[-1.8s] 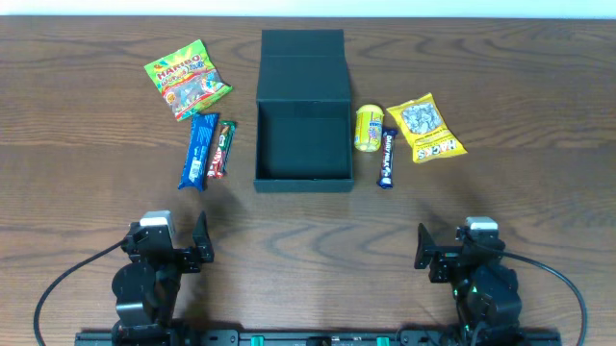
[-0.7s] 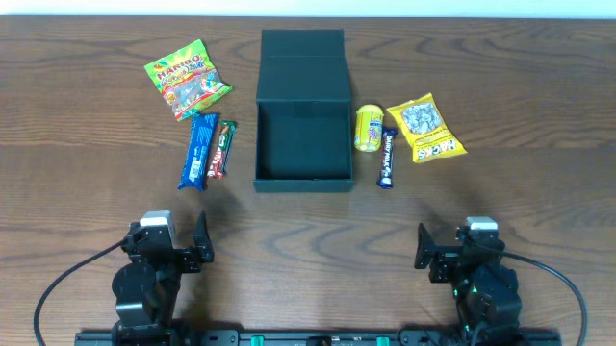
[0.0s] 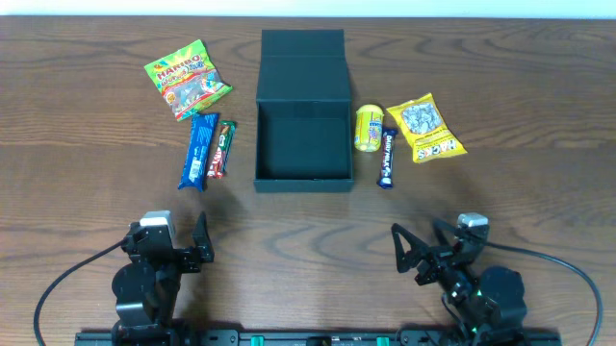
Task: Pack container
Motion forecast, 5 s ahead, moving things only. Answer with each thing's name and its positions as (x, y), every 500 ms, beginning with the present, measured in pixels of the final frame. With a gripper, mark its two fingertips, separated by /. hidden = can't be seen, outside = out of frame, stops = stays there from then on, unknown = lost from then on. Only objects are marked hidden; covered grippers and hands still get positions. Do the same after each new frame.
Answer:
green Haribo candy bag: (188, 80) (188, 80) (188, 80) (188, 80) (188, 80) (188, 80) (188, 80) (186, 80) (209, 89) (250, 103) (287, 115)
left gripper: (138, 221)/(203, 211) (138, 221)/(203, 211) (133, 182)/(192, 183) (134, 101)/(190, 102) (146, 63)/(202, 63) (161, 76)/(210, 73) (170, 88)/(204, 84) (174, 88)/(198, 85) (204, 90)/(225, 89) (253, 92)/(272, 95) (296, 96)/(315, 103)
right gripper: (394, 225)/(436, 220) (391, 218)/(427, 218) (394, 175)/(416, 183) (388, 141)/(412, 148) (385, 128)/(409, 134) (384, 131)/(409, 136) (384, 132)/(409, 137) (384, 133)/(409, 137) (406, 126)/(430, 132) (443, 115)/(466, 122) (472, 106)/(493, 114)

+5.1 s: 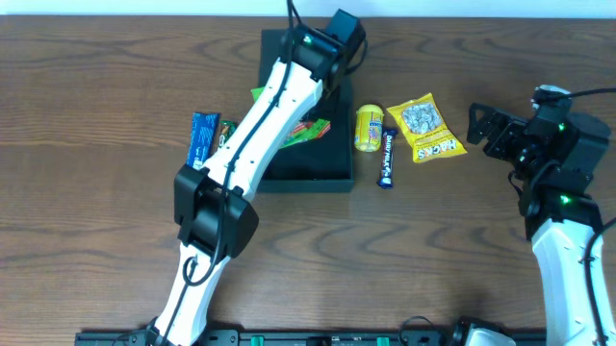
green Haribo candy bag: (292, 117) (302, 127) (303, 148) (303, 148) (303, 148) (303, 148) (303, 148) (303, 149) (303, 149) (301, 149) (297, 148)
left gripper: (301, 98)/(320, 106) (305, 117)/(324, 126) (301, 125)/(329, 137) (233, 102)/(271, 106) (212, 110)/(243, 109) (241, 142)/(252, 142) (241, 142)/(252, 142) (241, 142)/(252, 142) (241, 142)/(252, 142) (241, 142)/(252, 142) (212, 131)/(234, 130)
right gripper: (472, 106)/(493, 114) (469, 107)/(491, 115) (466, 108)/(488, 116) (401, 111)/(418, 134) (347, 119)/(359, 148) (319, 136)/(328, 160) (309, 144)/(319, 165) (303, 136)/(313, 157) (303, 136)/(313, 158) (302, 141)/(312, 163) (312, 114)/(323, 136)

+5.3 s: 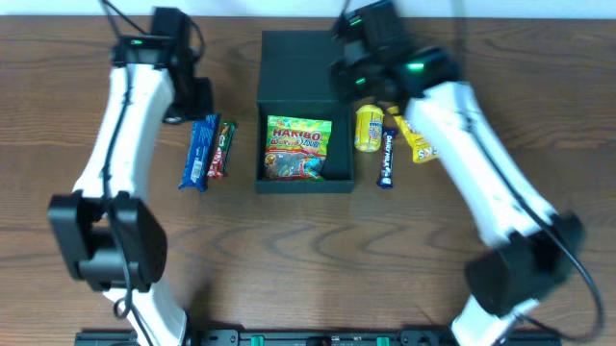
blue cookie pack: (198, 151) (198, 151) (198, 151) (195, 151) (192, 117) (246, 128) (300, 139) (333, 145) stops
left gripper: (169, 115)/(208, 111) (173, 130)/(209, 130) (181, 139)/(216, 139) (185, 140)/(208, 140) (177, 99)/(202, 97) (233, 109)/(264, 109) (288, 119)/(325, 121) (320, 121)/(359, 125) (316, 110)/(353, 114) (312, 99)/(347, 104) (280, 78)/(318, 82)
right gripper: (335, 75)/(346, 98) (370, 62)/(380, 87) (369, 64)/(380, 90) (372, 63)/(384, 89) (448, 52)/(455, 76) (464, 55)/(472, 78) (481, 58)/(488, 80) (491, 60)/(497, 81) (490, 60)/(497, 82) (489, 61)/(496, 82) (473, 70)/(478, 92)

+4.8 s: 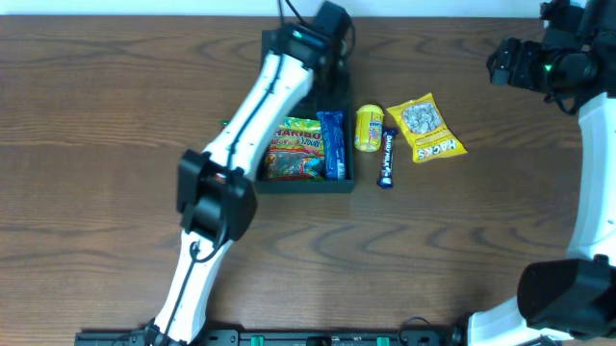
yellow Hacks candy bag: (425, 129) (425, 129) (426, 127) (394, 124) (341, 120) (297, 119) (294, 135) stops
left gripper: (310, 92)/(343, 98) (236, 57)/(282, 59) (207, 43)/(258, 43) (176, 43)/(226, 40) (124, 43)/(174, 36) (82, 42)/(133, 32) (82, 42)/(134, 33) (83, 42)/(135, 34) (83, 43)/(135, 35) (83, 43)/(136, 36) (123, 70)/(175, 68)
right gripper: (489, 62)/(496, 83) (449, 83)/(451, 105) (429, 99)/(428, 121) (395, 102)/(393, 123) (342, 99)/(342, 118) (299, 98)/(298, 115) (294, 113)/(297, 130) (305, 100)/(321, 117) (302, 112)/(319, 127) (299, 124)/(317, 136) (330, 116)/(367, 124)

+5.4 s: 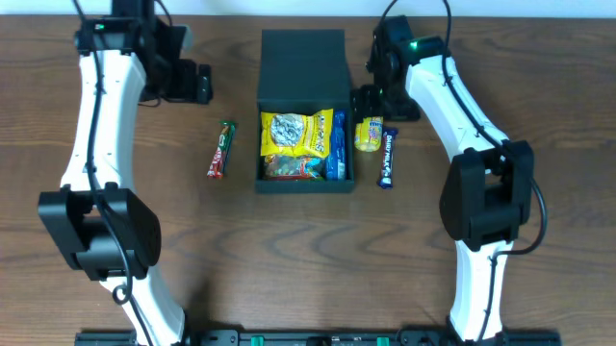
yellow Mentos bottle: (369, 128) (370, 127) (371, 99) (328, 115) (285, 153) (283, 162) (282, 168) stops
red and green KitKat bar: (221, 149) (221, 149) (221, 149) (221, 149) (221, 149) (221, 149) (221, 149) (221, 149) (221, 149) (230, 134) (245, 110)
left gripper: (156, 91)/(206, 94) (165, 102)/(211, 106) (174, 119)/(217, 123) (155, 129)/(196, 127) (134, 130)/(175, 122) (144, 128)/(185, 123) (172, 129)/(210, 130) (205, 137)/(234, 143) (210, 142)/(232, 147) (221, 129)/(241, 132) (236, 103)/(255, 104)
right gripper: (355, 111)/(408, 114) (359, 122)/(394, 125) (361, 101)/(387, 103) (327, 111)/(338, 125) (292, 141)/(289, 167) (289, 130)/(295, 152) (312, 96)/(332, 111) (367, 77)/(382, 86) (367, 80)/(382, 88) (377, 92)/(401, 99) (394, 109)/(432, 115)

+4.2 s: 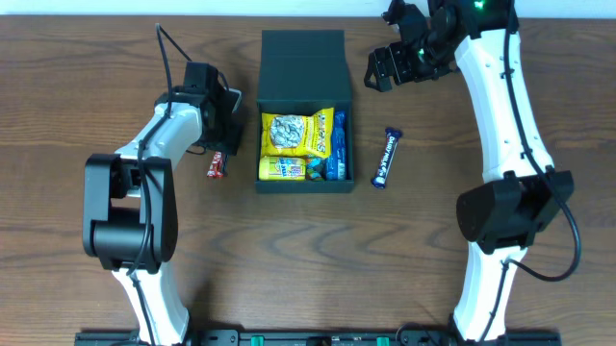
red and green KitKat bar: (221, 149) (236, 125) (251, 100) (280, 107) (319, 134) (342, 151) stops
dark blue Dairy Milk bar: (386, 158) (386, 158) (386, 158) (386, 158) (386, 158) (386, 158) (386, 158) (384, 158) (389, 139) (348, 126) (326, 138)
left gripper: (212, 144)/(232, 148) (227, 118)/(246, 121) (242, 92)/(261, 94) (270, 95)/(293, 96) (307, 117)/(338, 118) (278, 112)/(317, 108) (149, 67)/(196, 53) stops
right gripper: (367, 82)/(382, 89) (384, 99)/(413, 105) (401, 116)/(444, 121) (419, 123)/(466, 131) (437, 124)/(481, 136) (428, 129)/(468, 141) (375, 140)/(410, 147) (378, 147)/(393, 151) (384, 125)/(398, 128) (343, 110)/(356, 112) (325, 107)/(345, 111)

